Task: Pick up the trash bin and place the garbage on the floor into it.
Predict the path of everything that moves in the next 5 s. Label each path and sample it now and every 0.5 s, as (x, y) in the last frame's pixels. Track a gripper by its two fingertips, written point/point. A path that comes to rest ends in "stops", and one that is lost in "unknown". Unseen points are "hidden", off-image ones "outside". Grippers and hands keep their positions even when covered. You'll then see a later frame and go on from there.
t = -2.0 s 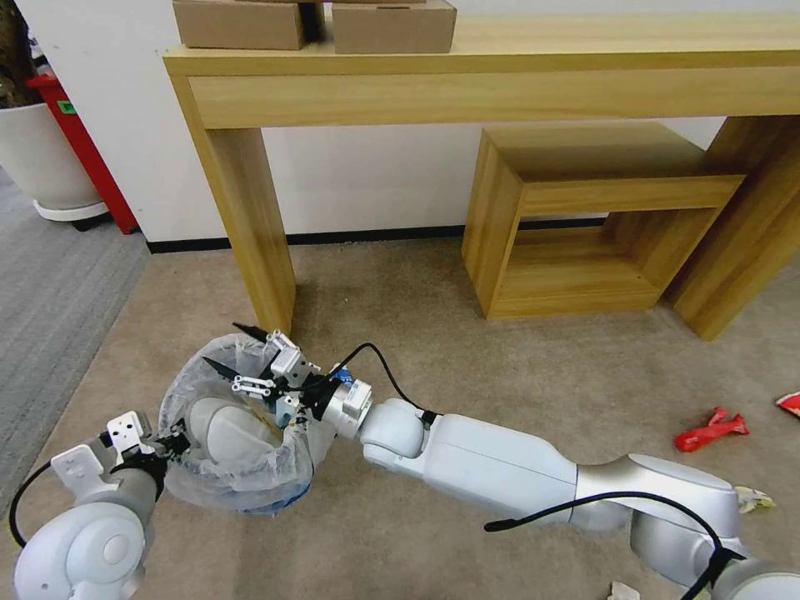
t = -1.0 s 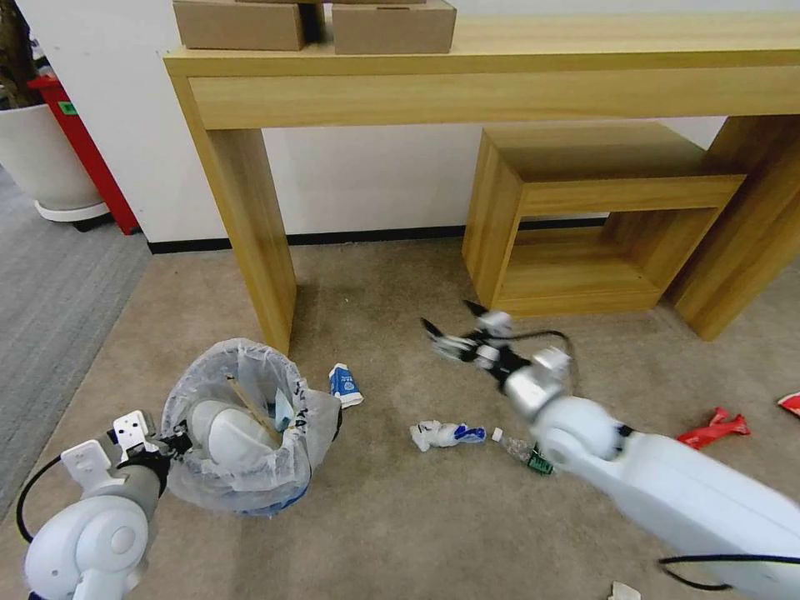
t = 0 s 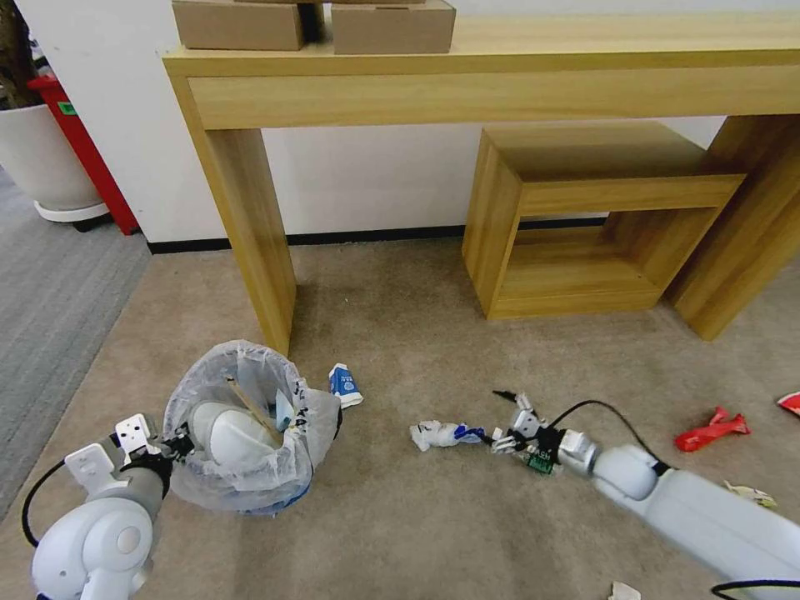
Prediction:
crumpled white and blue wrapper: (446, 435) (446, 435) (446, 435) (444, 418) (441, 396) (423, 366) (342, 323) (258, 363) (248, 385) (248, 391) (250, 402)
robot's right gripper: (495, 391)/(474, 430) (485, 407)/(466, 441) (471, 422)/(456, 446) (460, 431)/(455, 440) (457, 430)/(457, 430) (450, 354)/(450, 354) (372, 332)/(372, 332) (288, 366)/(288, 366) (282, 380)/(282, 380) (281, 370)/(270, 391) (305, 345)/(278, 395)

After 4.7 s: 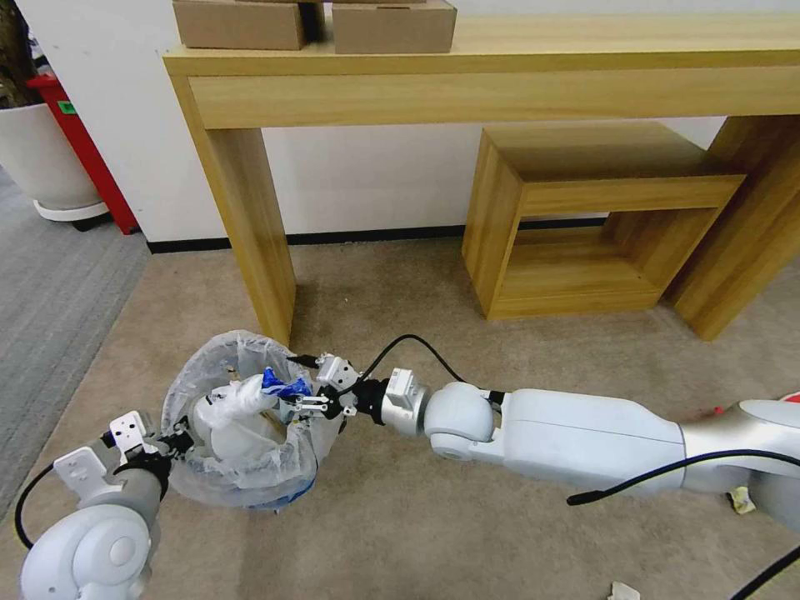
trash bin with plastic liner: (245, 420) (242, 425) (239, 430) (230, 436) (226, 439) (226, 441) (226, 442) (224, 445) stops
crumpled white and blue wrapper: (248, 396) (252, 406) (257, 416) (248, 422) (246, 425) (246, 427) (245, 428) (243, 430) stops
robot's left gripper: (185, 420)/(185, 419) (181, 425)/(182, 424) (176, 428)/(177, 428) (162, 435)/(162, 435) (158, 437)/(158, 437) (157, 438)/(158, 438) (155, 438)/(156, 438) (154, 442)/(155, 441) stops
robot's right gripper: (290, 358)/(272, 391) (319, 332)/(287, 384) (387, 262)/(344, 296) (516, 216)/(463, 231) (620, 259)/(561, 258) (651, 290)/(588, 281) (635, 303)/(573, 295) (620, 306)/(561, 299) (610, 307)/(551, 300) (608, 311)/(549, 305) (609, 312)/(550, 307)

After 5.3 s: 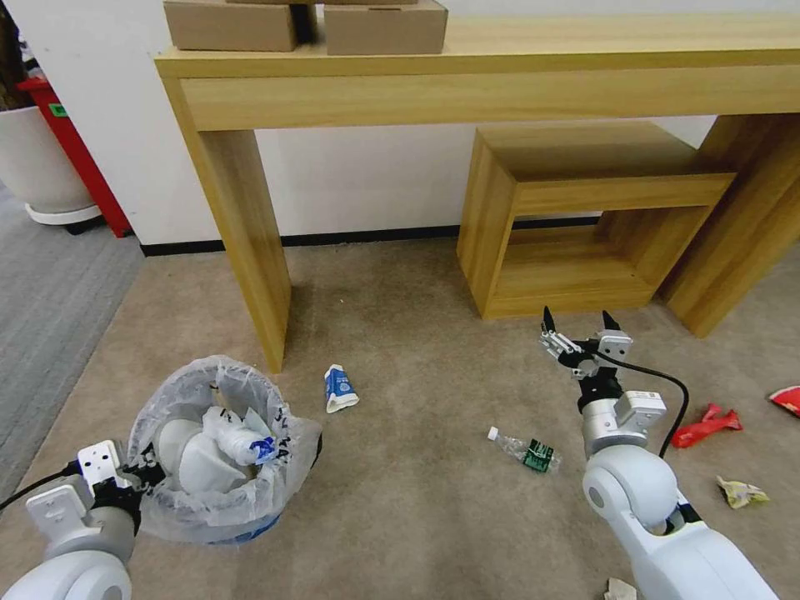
trash bin with plastic liner: (220, 450) (216, 449) (209, 448) (207, 447) (208, 447) (209, 444) (211, 441) (223, 436) stops
crumpled white and blue wrapper: (239, 436) (235, 434) (229, 433) (227, 432) (228, 432) (229, 431) (231, 427) (239, 424) stops
clear plastic bottle with green label: (525, 451) (510, 445) (510, 445) (510, 445) (511, 447) (511, 449) (511, 449) (510, 449) (512, 448) (515, 444) (515, 431)
robot's left gripper: (149, 446)/(149, 446) (146, 446)/(146, 445) (138, 444)/(139, 444) (135, 445)/(135, 444) (137, 444)/(138, 444) (138, 446)/(139, 446) (138, 446)/(139, 446) (155, 436)/(155, 436) stops
robot's right gripper: (606, 314)/(548, 308) (604, 311)/(545, 305) (601, 312)/(543, 307) (598, 317)/(541, 311) (601, 316)/(543, 311) (576, 341)/(522, 334) (557, 415)/(509, 406) (568, 434)/(524, 445) (543, 437)/(503, 453) (540, 441)/(509, 454) (527, 442)/(517, 446)

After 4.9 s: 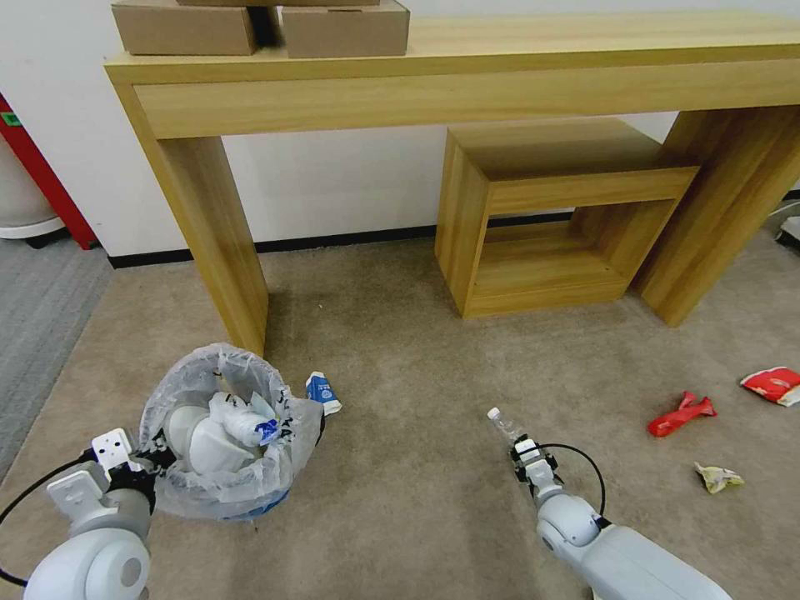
crumpled white and blue wrapper: (244, 420) (242, 423) (245, 425) (252, 423) (253, 420) (254, 423) (255, 426) (254, 428) (254, 430) (253, 433) (249, 438)
clear plastic bottle with green label: (515, 436) (512, 408) (435, 342) (319, 346) (269, 368) (247, 385) (235, 390) (228, 390) (229, 397) (228, 403) (225, 408)
robot's right gripper: (530, 444)/(516, 449) (515, 413)/(512, 413) (430, 343)/(426, 345) (329, 354)/(326, 358) (282, 385)/(279, 389) (261, 398)/(258, 402) (241, 400)/(238, 403) (244, 397)/(235, 406) (267, 378)/(231, 412) (293, 357)/(246, 398) (337, 323)/(289, 352)

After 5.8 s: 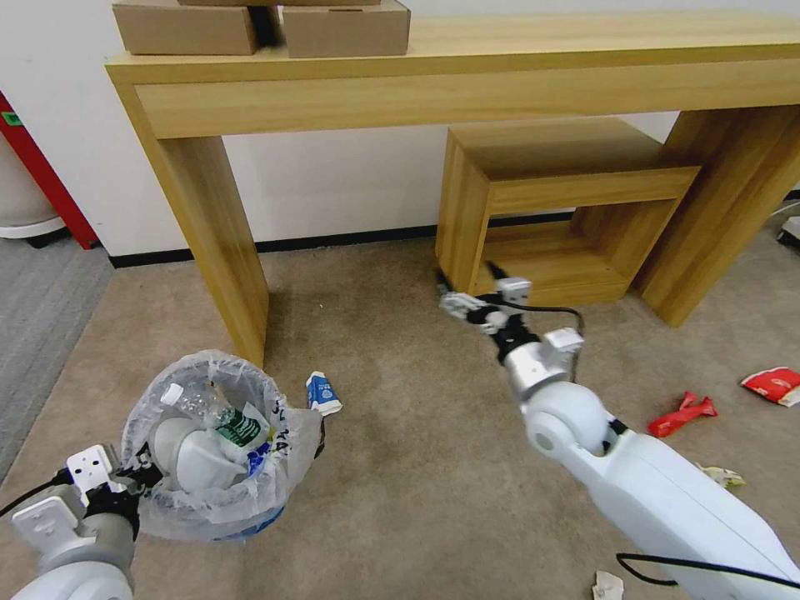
robot's right gripper: (504, 263)/(453, 269) (584, 286)/(528, 282) (624, 311)/(565, 301) (643, 338)/(584, 323) (643, 344)/(583, 327) (639, 337)/(579, 323) (637, 338)/(577, 325) (639, 340)/(580, 326) (638, 344)/(579, 329) stops

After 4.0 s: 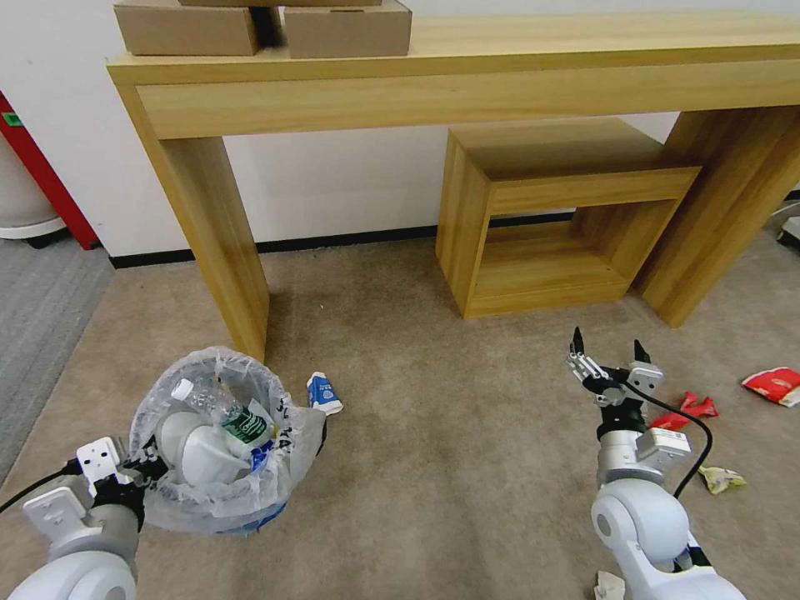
robot's right gripper: (638, 344)/(579, 330) (635, 346)/(576, 332) (634, 347)/(575, 334) (628, 348)/(569, 336) (627, 343)/(568, 333) (702, 321)/(636, 306) (738, 315)/(667, 298) (727, 318)/(658, 302) (720, 318)/(651, 302) (710, 324)/(643, 308) (709, 323)/(642, 308)

